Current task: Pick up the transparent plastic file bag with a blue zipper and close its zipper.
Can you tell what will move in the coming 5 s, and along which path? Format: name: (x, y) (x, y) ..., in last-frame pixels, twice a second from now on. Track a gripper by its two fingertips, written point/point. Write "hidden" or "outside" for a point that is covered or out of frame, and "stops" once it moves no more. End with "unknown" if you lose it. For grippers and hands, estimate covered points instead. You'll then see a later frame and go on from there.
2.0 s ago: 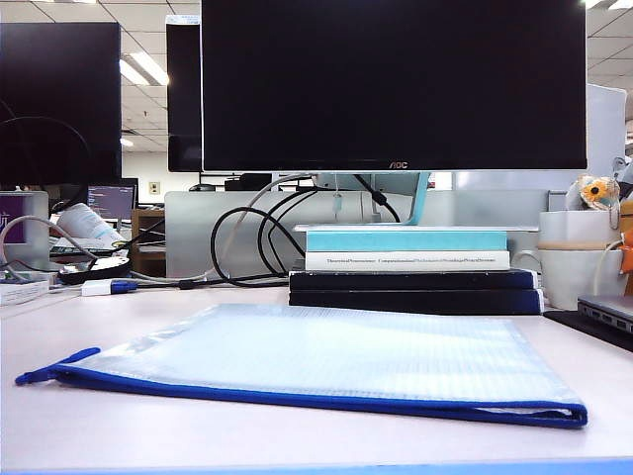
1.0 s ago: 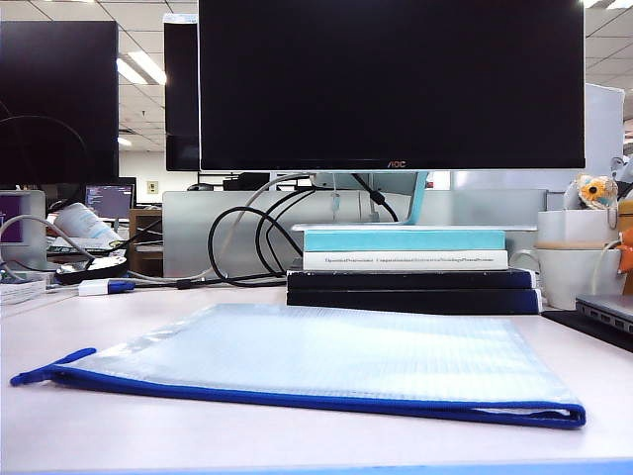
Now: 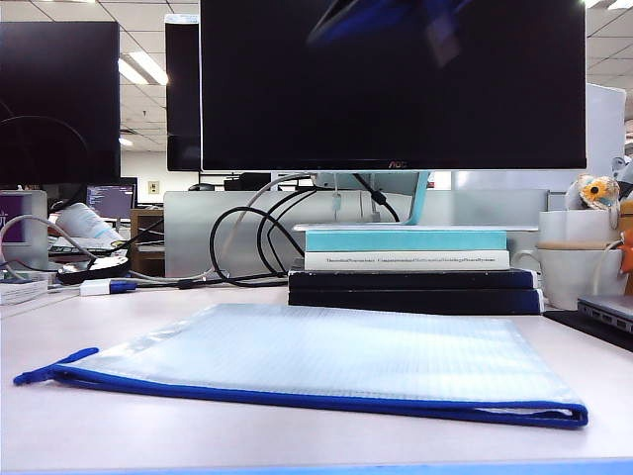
transparent file bag with blue zipper: (338, 360) (338, 360) (338, 360) (338, 360) (340, 360) (337, 361) (329, 361) (322, 360) (322, 289) (349, 136) (306, 113)
robot's left gripper: outside outside outside outside outside outside outside outside (5, 10)/outside outside outside
robot's right gripper: (331, 30)/(334, 33) (134, 214)/(153, 225) (58, 264)/(80, 268) (23, 321)/(49, 322) (27, 346)/(53, 341) (67, 351)/(73, 348) (87, 337)/(90, 335) (99, 181)/(102, 180) outside outside outside

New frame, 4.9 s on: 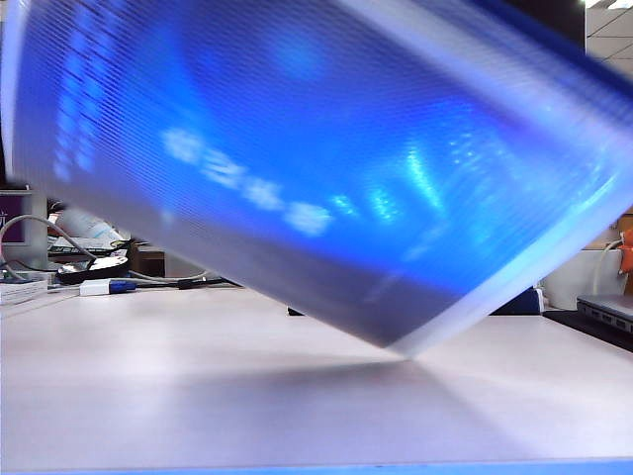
transparent file bag with blue zipper: (312, 114) (285, 110) (272, 111) (236, 123) (186, 132) (175, 134) (146, 159) (95, 220) (107, 334) (114, 364) (114, 364)
robot's left gripper: outside outside outside outside outside outside outside (76, 10)/outside (53, 31)/outside outside outside
robot's right gripper: outside outside outside (314, 19)/(317, 21) (421, 104)/(423, 104) (533, 181)/(535, 180) (457, 167)/(507, 175) (450, 70)/(494, 94) (438, 27)/(483, 66) outside outside

